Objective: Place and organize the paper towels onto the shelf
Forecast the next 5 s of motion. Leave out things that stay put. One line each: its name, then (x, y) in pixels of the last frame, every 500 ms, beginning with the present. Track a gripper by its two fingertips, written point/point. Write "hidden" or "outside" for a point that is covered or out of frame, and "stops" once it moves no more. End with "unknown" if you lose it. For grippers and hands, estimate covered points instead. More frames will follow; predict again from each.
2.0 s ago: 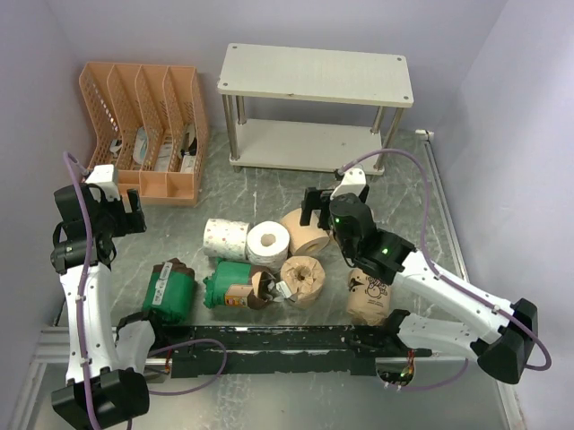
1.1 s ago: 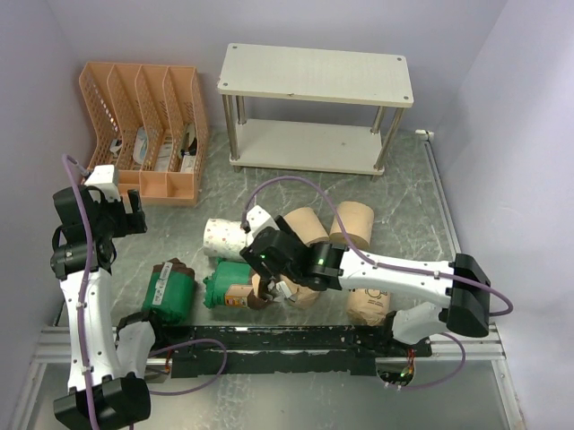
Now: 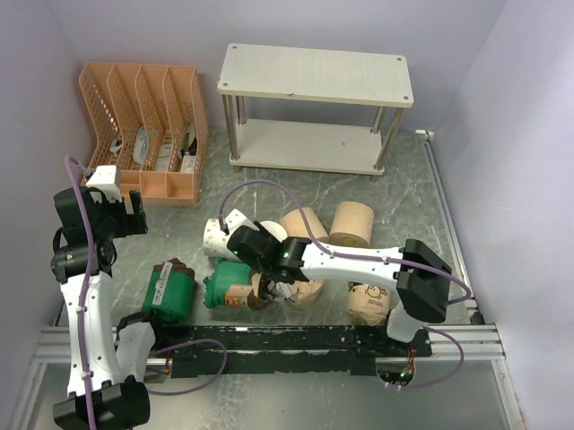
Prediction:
white patterned paper roll: (267, 245) (267, 245) (277, 219) (325, 147) (400, 74) (419, 52) (409, 56) (402, 56) (396, 56) (395, 57) (390, 61)
robot's left gripper: (109, 215)/(144, 213) (109, 215)/(145, 213) (110, 215)/(145, 213) (115, 214)/(150, 213) (119, 213)/(154, 213) stops
robot's right gripper: (255, 254)/(263, 244) (261, 247)/(262, 245) (268, 218)/(269, 217) (320, 134)/(323, 132) (385, 67)/(389, 67) (399, 42)/(402, 42) (399, 50)/(402, 50) (390, 51)/(393, 51) stops

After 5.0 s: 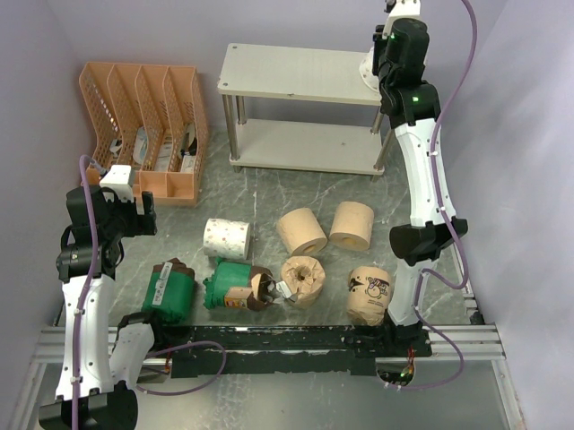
white patterned paper roll: (390, 61) (379, 63) stops
white patterned paper roll: (226, 239) (226, 239) (226, 239) (226, 239) (226, 239) (226, 239) (225, 239) (226, 225) (263, 151) (324, 121) (359, 64)
robot's right gripper: (385, 51)/(394, 51) (371, 35)/(403, 35) (256, 181)/(281, 170) (228, 217)/(249, 218) (225, 220)/(246, 224) (232, 224)/(254, 227) (228, 236)/(246, 239) (234, 232)/(236, 233) (264, 152)/(268, 150) (310, 123)/(314, 120) (349, 62)/(354, 60)

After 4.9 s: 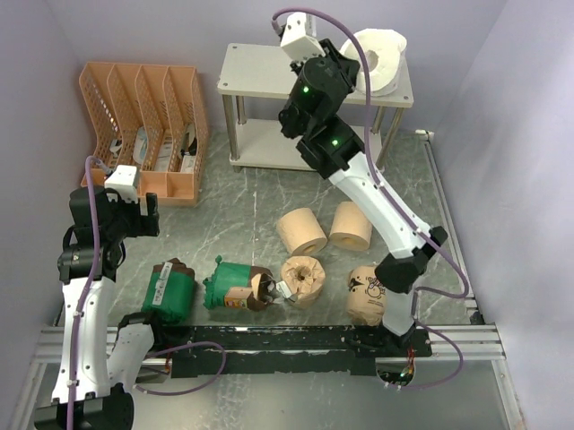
white patterned paper roll: (361, 64) (348, 60) (341, 62) (337, 65) (341, 78) hidden hidden hidden hidden hidden (375, 185)
robot's right gripper: (348, 63)/(353, 61) (333, 60)/(338, 58) (325, 65)/(330, 62) (320, 72)/(327, 67) (313, 66)/(337, 53) (324, 56)/(351, 45) (334, 157)/(363, 154) (358, 193)/(383, 201) (360, 202)/(384, 211) (369, 197)/(388, 203) (368, 194)/(380, 195)

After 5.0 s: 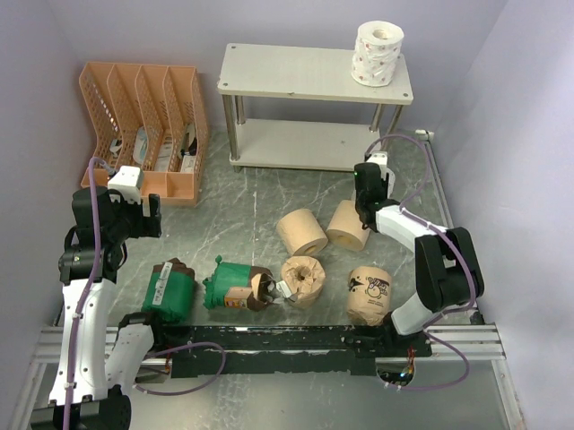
white patterned paper roll: (375, 185) (376, 186) (373, 188) (373, 189) (373, 189) (373, 189) (373, 187) (376, 186) (369, 191) (376, 189) (390, 157)
robot's right gripper: (369, 194)/(378, 194) (371, 189)/(371, 189) (366, 181)/(372, 182) (362, 179)/(392, 179) (360, 178)/(388, 176) (360, 182)/(386, 179) (366, 180)/(374, 179) (367, 185)/(375, 185) (367, 189)/(374, 190) (382, 186)/(388, 191) (393, 167)/(396, 172)

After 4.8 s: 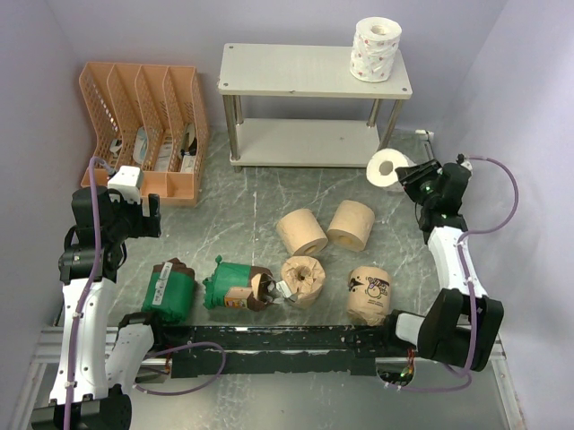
white patterned paper roll: (390, 170) (389, 129) (371, 80) (344, 49) (333, 45) (330, 47) stops
robot's left gripper: (124, 211)/(159, 214) (123, 211)/(158, 214) (122, 212)/(157, 214) (120, 212)/(155, 214) (120, 213)/(155, 215) (120, 213)/(155, 215) (121, 214)/(155, 215) (118, 215)/(153, 216) (119, 216)/(153, 216) (142, 212)/(175, 218) (145, 211)/(177, 219)
robot's right gripper: (399, 170)/(403, 175) (403, 146)/(403, 151) (362, 96)/(361, 103) (356, 48)/(356, 56) (347, 50)/(347, 58) (349, 27)/(350, 44) (265, 136)/(293, 141) (281, 215)/(311, 209) (274, 206)/(300, 194) (277, 217)/(290, 199) (268, 220)/(277, 202)

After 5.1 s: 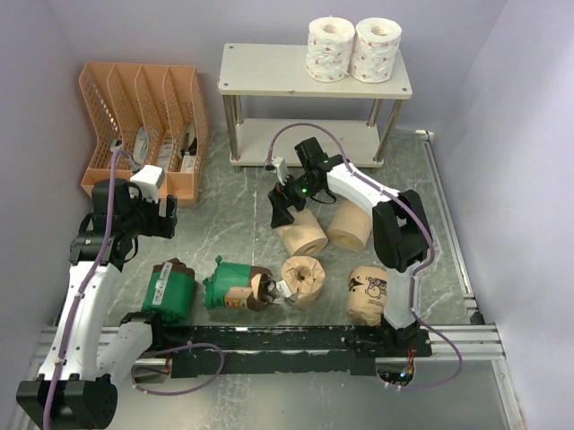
plain brown paper roll: (302, 233) (307, 235) (310, 233) (298, 201) (310, 162) (337, 149) (361, 137) stops
robot's left gripper: (144, 211)/(177, 219) (140, 212)/(173, 218) (137, 213)/(170, 218) (135, 214)/(168, 218) (133, 215)/(166, 218) (133, 214)/(166, 218) (134, 215)/(166, 218) (127, 216)/(161, 218) (126, 216)/(159, 218) (129, 214)/(162, 217) (134, 211)/(168, 216)
robot's right gripper: (271, 226)/(279, 209) (285, 232)/(292, 222) (291, 221)/(294, 218) (283, 178)/(288, 173) (294, 150)/(299, 146) (322, 135)/(326, 132) (346, 120)/(351, 118) (350, 121)/(355, 119) (337, 124)/(361, 114) (293, 174)/(323, 166) (324, 218)/(355, 210)

